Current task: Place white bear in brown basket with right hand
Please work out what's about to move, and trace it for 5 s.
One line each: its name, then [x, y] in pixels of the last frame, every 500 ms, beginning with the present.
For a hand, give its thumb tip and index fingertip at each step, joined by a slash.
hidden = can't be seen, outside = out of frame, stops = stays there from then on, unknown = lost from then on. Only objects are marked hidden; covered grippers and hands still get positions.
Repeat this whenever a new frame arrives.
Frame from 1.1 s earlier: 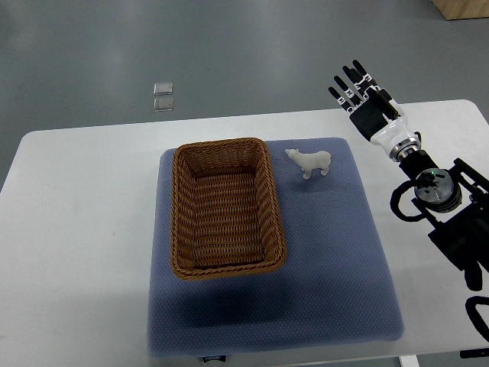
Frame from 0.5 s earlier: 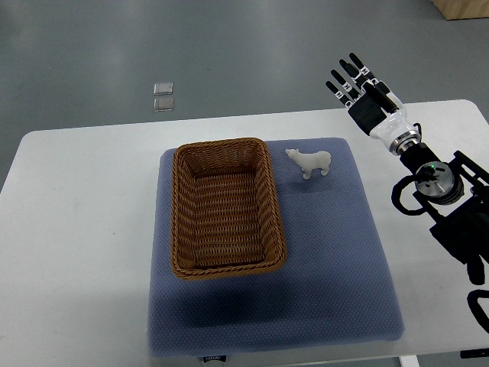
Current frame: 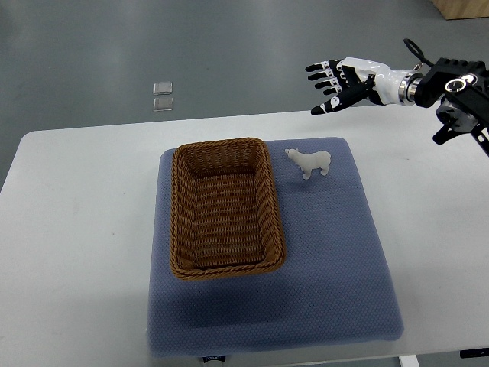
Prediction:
white toy bear: [309, 163] [309, 163] [309, 163] [309, 163] [310, 161] [310, 136] [287, 117] [231, 150] [216, 176] [220, 194] [219, 196]
right robot hand: [313, 112]/[306, 69] [329, 137]/[308, 96] [306, 167]/[288, 126] [309, 179]/[294, 142] [308, 176]/[302, 147] [305, 148]/[305, 119] [283, 130]/[283, 97] [228, 164]/[225, 130] [215, 190]/[210, 158] [220, 207]/[212, 177] [231, 172]/[224, 137]

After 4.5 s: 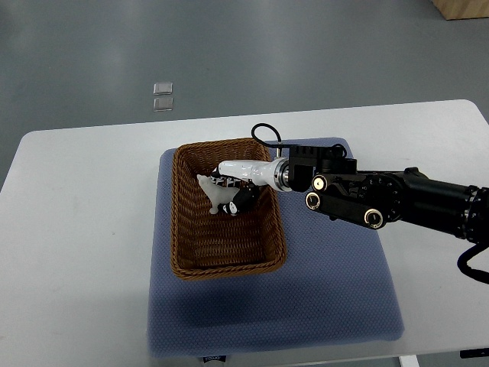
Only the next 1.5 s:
right robot hand: [220, 207]/[212, 177] [231, 172]/[224, 137] [242, 137]/[235, 98] [251, 109]/[244, 67]

